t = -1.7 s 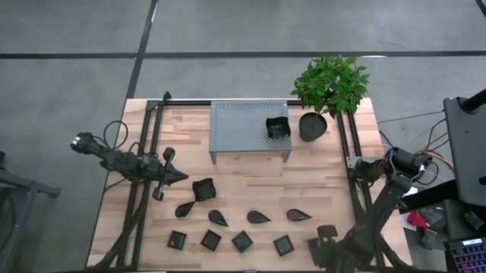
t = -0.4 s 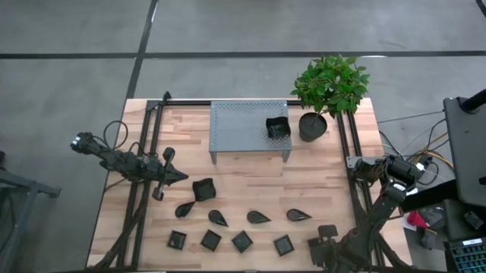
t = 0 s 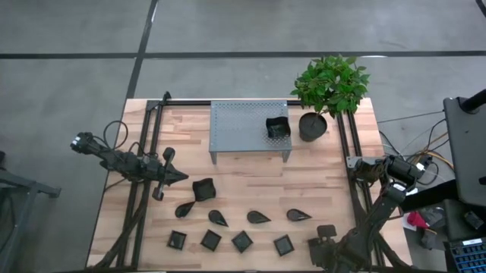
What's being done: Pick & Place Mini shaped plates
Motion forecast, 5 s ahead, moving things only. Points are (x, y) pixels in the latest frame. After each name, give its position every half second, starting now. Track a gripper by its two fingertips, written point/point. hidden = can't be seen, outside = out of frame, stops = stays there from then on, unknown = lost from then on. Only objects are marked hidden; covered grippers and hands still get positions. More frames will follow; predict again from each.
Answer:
black square mini plate: (317, 246) (317, 246) (317, 246) (317, 246) (312, 242) (296, 230) (276, 207) (259, 177) (255, 157) (252, 137) (252, 134)
robot's right gripper: (322, 259)/(321, 254) (322, 257)/(321, 252) (321, 257)/(320, 253) (320, 255)/(320, 255) (316, 247)/(316, 247) (301, 236)/(301, 235) (281, 212)/(281, 212) (264, 182)/(264, 182) (253, 158)/(253, 158) (253, 139)/(253, 139) (254, 140)/(254, 140)

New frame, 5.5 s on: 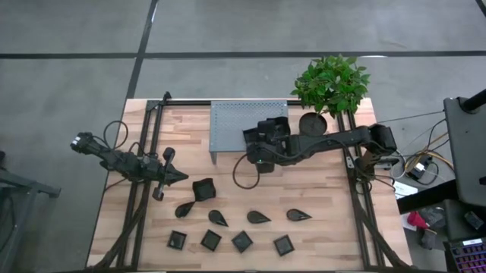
black square mini plate: (284, 245) (284, 245) (284, 245) (284, 245) (284, 245) (284, 245) (284, 245) (285, 245) (282, 239) (268, 211) (258, 170)
robot's right gripper: (255, 142)/(256, 140) (254, 150)/(254, 146) (260, 180)/(260, 176) (272, 220)/(271, 216) (282, 250)/(281, 246) (291, 257)/(289, 252) (289, 257)/(287, 252) (288, 255)/(287, 253) (288, 247)/(287, 247) (269, 218)/(269, 217) (262, 176)/(262, 176)

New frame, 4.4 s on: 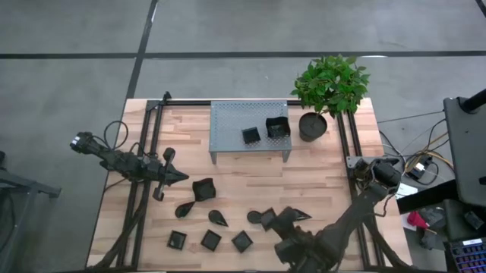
black square mini plate: (270, 219) (260, 178) (253, 142) (251, 134) stops
robot's right gripper: (272, 225)/(272, 225) (263, 184)/(263, 184) (257, 149)/(257, 149) (256, 137)/(255, 137) (255, 137)/(255, 137) (252, 137)/(252, 137) (253, 140)/(252, 135) (251, 157)/(250, 152) (268, 183)/(266, 180) (285, 208)/(284, 204) (296, 217)/(295, 213)

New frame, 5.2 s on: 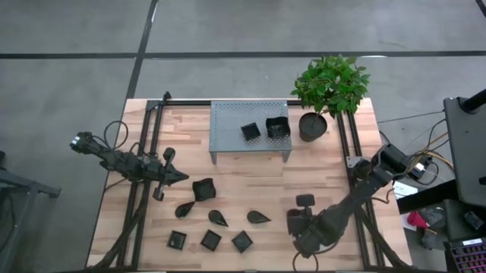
black teardrop mini plate: (298, 215) (298, 215) (298, 215) (290, 216) (272, 205) (255, 171) (247, 133) (246, 108) (246, 103) (247, 106) (248, 110)
robot's right gripper: (297, 221)/(296, 218) (298, 222)/(298, 219) (299, 220)/(299, 218) (294, 223)/(294, 223) (275, 211)/(275, 211) (257, 174)/(257, 174) (247, 138)/(247, 138) (248, 110)/(248, 110) (247, 110)/(247, 110) (249, 114)/(249, 114) (250, 115)/(250, 114)

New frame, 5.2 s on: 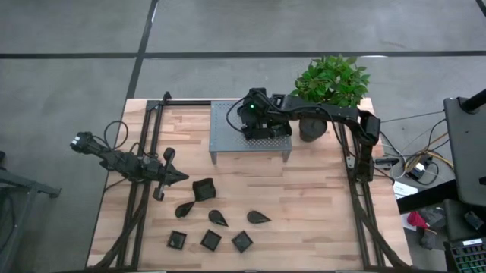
robot's right gripper: (250, 116)/(249, 113) (249, 119)/(249, 115) (247, 146)/(247, 143) (252, 188)/(252, 186) (254, 214)/(253, 212) (256, 221)/(256, 219) (261, 223)/(261, 220) (261, 226)/(260, 221) (259, 225)/(259, 222) stops

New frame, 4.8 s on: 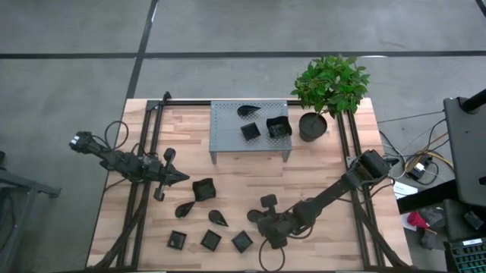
black teardrop mini plate: (257, 217) (258, 217) (260, 216) (256, 210) (250, 180) (247, 136) (247, 111) stops
robot's right gripper: (260, 222)/(259, 220) (260, 223)/(259, 219) (260, 220)/(259, 219) (257, 216)/(257, 216) (249, 188)/(249, 188) (247, 140)/(247, 140) (247, 108)/(247, 108) (244, 111)/(244, 111) (246, 111)/(246, 111) (247, 112)/(247, 112) (246, 116)/(246, 113)

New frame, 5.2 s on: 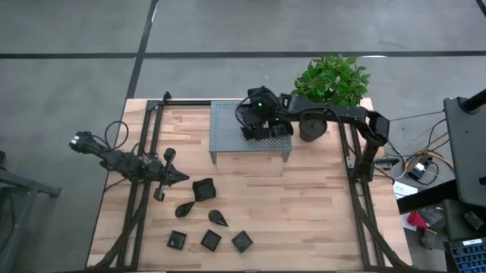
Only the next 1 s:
robot's right gripper: (245, 118)/(245, 114) (249, 140)/(249, 137) (255, 176)/(255, 175)

